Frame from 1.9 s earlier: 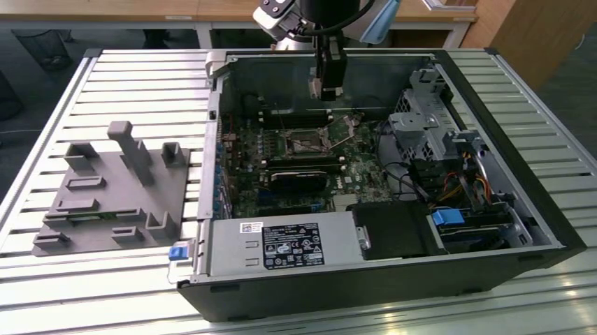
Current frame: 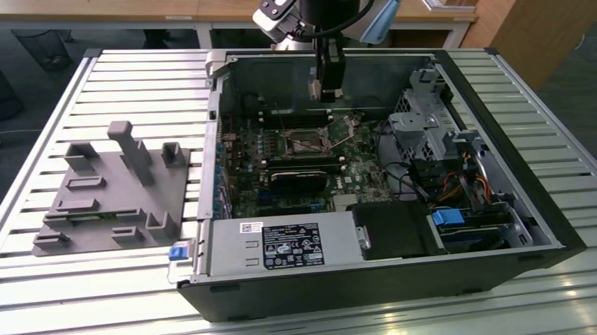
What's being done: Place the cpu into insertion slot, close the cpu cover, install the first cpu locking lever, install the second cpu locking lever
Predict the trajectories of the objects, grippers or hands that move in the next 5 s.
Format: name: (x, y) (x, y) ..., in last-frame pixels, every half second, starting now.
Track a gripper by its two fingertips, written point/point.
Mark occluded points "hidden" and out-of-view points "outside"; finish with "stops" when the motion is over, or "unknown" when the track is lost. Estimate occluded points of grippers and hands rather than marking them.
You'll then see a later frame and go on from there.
silver CPU chip: (325, 89) (325, 90) (325, 91) (325, 92) (324, 93) (324, 95) (323, 97) (322, 99) (321, 102) (320, 104) (319, 107)
gripper: (326, 111)/(323, 92) (326, 111)/(323, 93) (326, 112)/(323, 93) (326, 112)/(323, 94) (326, 113)/(323, 95) (325, 116)/(322, 98) (325, 118)/(320, 100) (324, 120)/(319, 101) (324, 121)/(318, 102) (322, 123)/(317, 105) (321, 126)/(316, 108)

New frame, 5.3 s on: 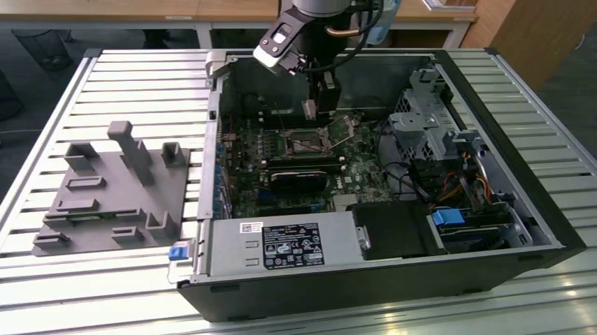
silver CPU chip: (318, 109) (318, 111) (318, 112) (317, 114) (317, 114) (317, 115) (317, 116) (317, 117) stops
gripper: (321, 128)/(316, 110) (320, 130)/(315, 112) (320, 131)/(315, 113) (320, 133)/(315, 114) (320, 134)/(315, 115) (319, 134)/(315, 116) (319, 136)/(315, 117) (319, 136)/(314, 118) stops

